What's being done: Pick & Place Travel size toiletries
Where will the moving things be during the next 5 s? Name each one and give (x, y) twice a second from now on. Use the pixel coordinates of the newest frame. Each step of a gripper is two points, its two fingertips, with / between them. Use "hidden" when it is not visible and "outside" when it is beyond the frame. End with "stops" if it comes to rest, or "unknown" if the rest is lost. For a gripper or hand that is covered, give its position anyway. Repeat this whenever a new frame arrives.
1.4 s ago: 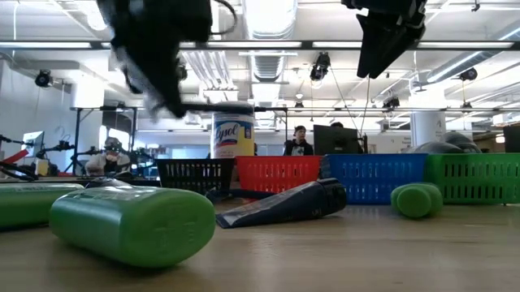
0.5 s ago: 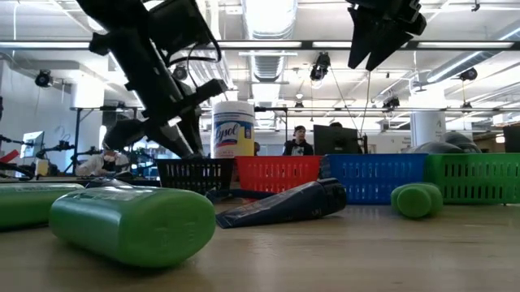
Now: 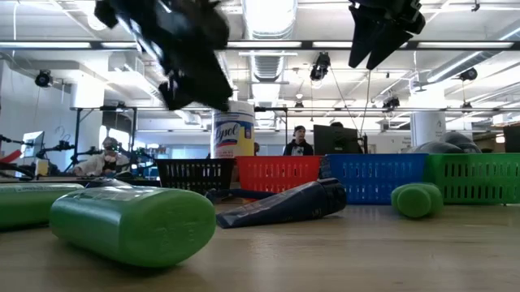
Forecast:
dark blue razor: (238, 195) (238, 195) (238, 195) (238, 195) (237, 195) (237, 195) (228, 167) (218, 132) hidden hidden hidden
robot's left gripper: (230, 107)/(233, 94) (217, 163)/(212, 158) (251, 175)/(252, 177) (251, 175)/(245, 178) (246, 189)/(241, 196) (244, 202)/(240, 206) (218, 176)/(217, 176) (208, 117)/(211, 116) (198, 158)/(204, 155) (207, 141)/(218, 135) (151, 112)/(139, 98)
robot's right gripper: (352, 67)/(369, 69) (354, 69)/(369, 70) (356, 70)/(369, 71) (358, 73)/(373, 73) (357, 77)/(373, 76) (358, 77)/(373, 76) (358, 78)/(372, 77) (354, 78)/(370, 74) (352, 79)/(369, 74) (357, 81)/(369, 77) (348, 69)/(347, 77)

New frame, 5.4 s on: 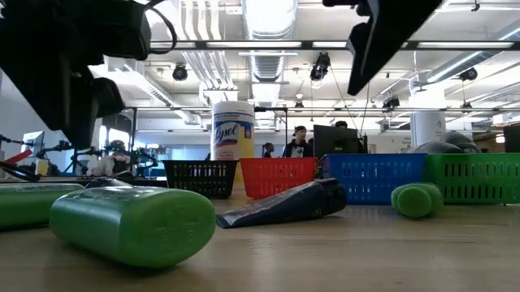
robot's left gripper: (88, 144)/(67, 122) (68, 148)/(39, 124) (86, 142)/(66, 116) (125, 138)/(116, 118) (131, 137)/(126, 119) (135, 134)/(132, 113) (138, 131)/(136, 109) (141, 129)/(139, 106) stops
robot's right gripper: (364, 76)/(351, 94) (474, 99)/(386, 108) (482, 191)/(388, 177) (468, 205)/(383, 188) (472, 205)/(380, 188) (468, 213)/(378, 199) (442, 217)/(376, 208) (439, 220)/(393, 214) (426, 218)/(387, 213) stops

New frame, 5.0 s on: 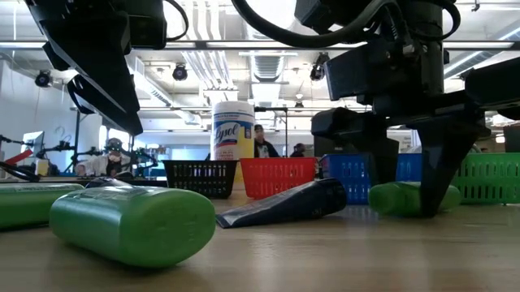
green shampoo bottle: (414, 199) (419, 173) (356, 108) (324, 113) (341, 113) (365, 111) (374, 121) hidden hidden hidden hidden
robot's left gripper: (141, 129)/(140, 105) (141, 129)/(140, 105) (142, 128)/(141, 105) (142, 128)/(140, 105) (142, 128)/(141, 105) (142, 128)/(141, 104) (141, 129)/(140, 105) (142, 128)/(140, 105) (142, 129)/(140, 105) (142, 128)/(141, 104) (182, 89)/(190, 49)
robot's right gripper: (423, 216)/(386, 211) (422, 190)/(391, 188) (332, 101)/(338, 111) (297, 114)/(311, 121) (325, 120)/(339, 125) (337, 112)/(355, 117) (347, 135)/(368, 139) (349, 142)/(378, 148) (347, 140)/(383, 147) (334, 92)/(370, 114) (396, 40)/(419, 77)

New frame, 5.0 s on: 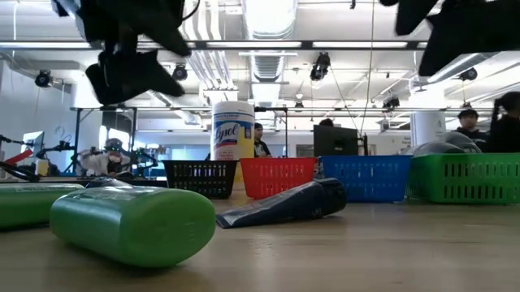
green shampoo bottle: (29, 206) (29, 206) (29, 206) (34, 207) (46, 208) (64, 208) (77, 207) (89, 207) (88, 206) (76, 177) (165, 53)
green shampoo bottle: (132, 225) (132, 225) (132, 225) (132, 225) (132, 225) (127, 225) (102, 225) (77, 224) stops
dark navy tube: (286, 204) (286, 204) (286, 204) (286, 204) (286, 204) (287, 204) (294, 204) (301, 203) stops
glossy dark grey tube: (119, 199) (119, 199) (119, 199) (122, 199) (135, 199) hidden hidden (185, 204) stops
robot's left gripper: (182, 89)/(190, 49) (38, 101)/(48, 57) outside/(17, 54) outside outside (9, 215)/(31, 208) (36, 210)/(97, 195) (60, 227)/(114, 222) (55, 231)/(68, 238) (75, 196)/(63, 201) (181, 43)/(179, 31)
robot's right gripper: (396, 40)/(419, 77) outside/(483, 55) (489, 7)/(470, 61) (483, 19)/(469, 70) (484, 17)/(471, 75) (487, 14)/(469, 77) (499, 41)/(473, 87) (504, 56)/(477, 93) (505, 57)/(477, 95) (402, 21)/(409, 70) outside/(282, 16)

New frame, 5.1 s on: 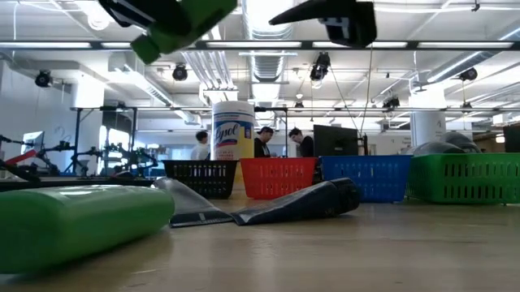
green shampoo bottle: (188, 19) (224, 17) (235, 16) (243, 22) (260, 35) (307, 63) (354, 90) (384, 127) hidden hidden hidden
robot's left gripper: (191, 39)/(190, 28) (230, 35)/(232, 25) (240, 27)/(242, 16) (246, 35)/(248, 26) (248, 40)/(251, 31) (247, 40)/(252, 28) (200, 62)/(200, 51) (151, 82)/(139, 72) (124, 114)/(114, 73) (106, 168)/(161, 129) (44, 206)/(134, 183)
robot's right gripper: outside/(272, 20) outside/(269, 31) outside/(269, 35) (249, 3)/(274, 43) (254, 12)/(270, 38) (267, 30)/(277, 45) (333, 64)/(343, 71) (376, 111)/(388, 112) (360, 121)/(392, 123) (384, 104)/(409, 104) (390, 95)/(411, 96)

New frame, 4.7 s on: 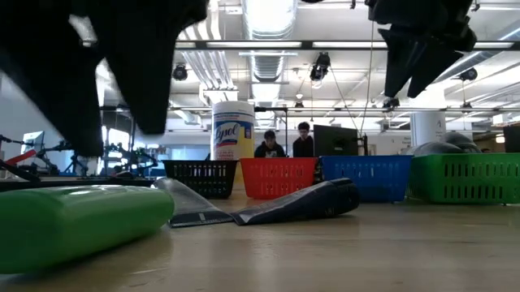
green shampoo bottle: (77, 224) (71, 223) (67, 223) (68, 223) (70, 219) (83, 217) (148, 179) (237, 57) (292, 24) (308, 23) (325, 22)
robot's left gripper: (91, 160)/(152, 136) (22, 210)/(118, 186) (6, 143)/(88, 120) outside/(54, 208) outside/(71, 273) (9, 277)/outside (105, 235)/(103, 254) (203, 87)/(209, 81) (262, 63)/(271, 57) (288, 51)/(301, 43) (289, 53)/(303, 48)
robot's right gripper: (387, 98)/(410, 98) (390, 95)/(409, 95) (390, 96)/(408, 95) (392, 104)/(411, 101) (395, 106)/(412, 104) (381, 79)/(392, 104) (380, 50)/(397, 84) outside/(362, 30) outside/(349, 52) outside/(346, 52) (321, 10)/(338, 44)

